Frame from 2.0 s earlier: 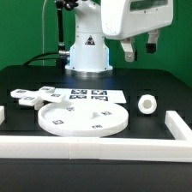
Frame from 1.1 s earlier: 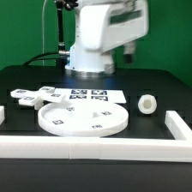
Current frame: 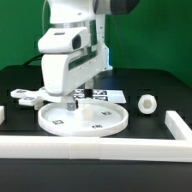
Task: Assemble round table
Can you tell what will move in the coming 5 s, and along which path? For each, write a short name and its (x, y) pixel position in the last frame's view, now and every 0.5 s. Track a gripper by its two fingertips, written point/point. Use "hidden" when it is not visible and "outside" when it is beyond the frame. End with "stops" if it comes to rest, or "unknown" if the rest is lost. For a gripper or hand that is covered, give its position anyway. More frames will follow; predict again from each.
white round tabletop: (83, 117) (83, 117) (83, 117) (82, 118) (92, 120) (112, 124) (121, 125) (123, 126) stops
gripper: (75, 108)/(87, 97) (71, 117)/(84, 106) (74, 118)/(85, 107) (76, 116)/(84, 109) (86, 118)/(94, 110) (106, 122)/(112, 114) (118, 125)/(123, 116) (117, 127)/(123, 115) (113, 107)/(125, 98) (127, 98)/(142, 91) (123, 95)/(146, 90)

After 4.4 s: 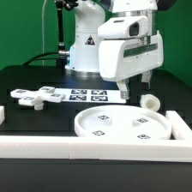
white cylindrical table leg: (150, 103) (150, 103) (150, 103) (150, 103) (150, 103) (150, 103) (150, 103) (150, 103) (151, 103) (153, 102) (156, 94)
gripper: (128, 98)/(143, 91) (125, 98)/(145, 91) (135, 95)/(164, 92) (137, 95)/(166, 93) (136, 95)/(164, 95) (133, 97)/(160, 98) (135, 98)/(162, 99) (140, 102)/(167, 102) (140, 105)/(162, 105) (143, 105)/(160, 105) (145, 82)/(163, 80)

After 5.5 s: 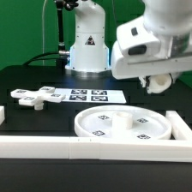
white round tabletop: (123, 126) (123, 126) (123, 126) (123, 126) (123, 126) (123, 126) (123, 126) (122, 125) (121, 125) (120, 125) (118, 126)
white cylindrical table leg: (159, 84) (165, 68) (160, 77) (142, 79) (133, 84) (121, 85) (121, 88) (122, 91) (123, 95) (124, 98) (122, 100)
gripper: (150, 87)/(168, 85) (155, 71)/(175, 68) (151, 77)/(171, 74) (131, 75)/(152, 74) (122, 79)/(142, 79) (110, 80)/(130, 81) (110, 83)/(129, 83) (118, 86)/(137, 86) (119, 89)/(137, 88) (116, 94)/(135, 93) (112, 95)/(131, 95)

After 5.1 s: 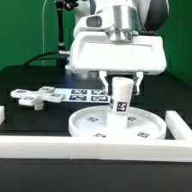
white round tabletop: (117, 126) (117, 126) (117, 126) (117, 126) (117, 126) (118, 126) (121, 126) (122, 126) (123, 127) stops
white cylindrical table leg: (121, 100) (119, 100) (118, 100) (118, 100) (118, 100) (118, 100) (120, 100) (121, 100) (122, 101) (124, 101) (125, 101)
gripper: (112, 95)/(131, 95) (105, 88)/(135, 89) (103, 75)/(134, 76) (106, 83)/(136, 82) (108, 90)/(138, 84) (96, 95)/(126, 89) (111, 94)/(129, 91) (111, 94)/(130, 91) (112, 93)/(132, 93) (116, 93)/(132, 94) (120, 92)/(129, 95)

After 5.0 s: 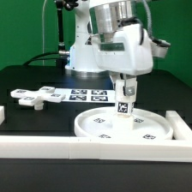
gripper: (120, 92)/(129, 95) (123, 93)/(120, 97) (127, 93)/(123, 100) (122, 94)/(131, 99) (115, 96)/(142, 97) (113, 97)/(146, 94) (110, 100)/(140, 94) (112, 101)/(135, 94) (124, 100)/(133, 93) (135, 102)/(130, 95) (134, 102)/(122, 95)

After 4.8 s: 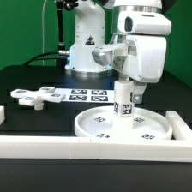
gripper: (136, 102)/(125, 95) (131, 102)/(121, 96) (128, 102)/(121, 97) (121, 102)/(124, 98) (119, 102)/(131, 98) (116, 101)/(134, 99) (114, 100)/(134, 101) (115, 100)/(134, 102) (119, 99)/(131, 103) (124, 98)/(129, 104) (122, 97)/(137, 104)

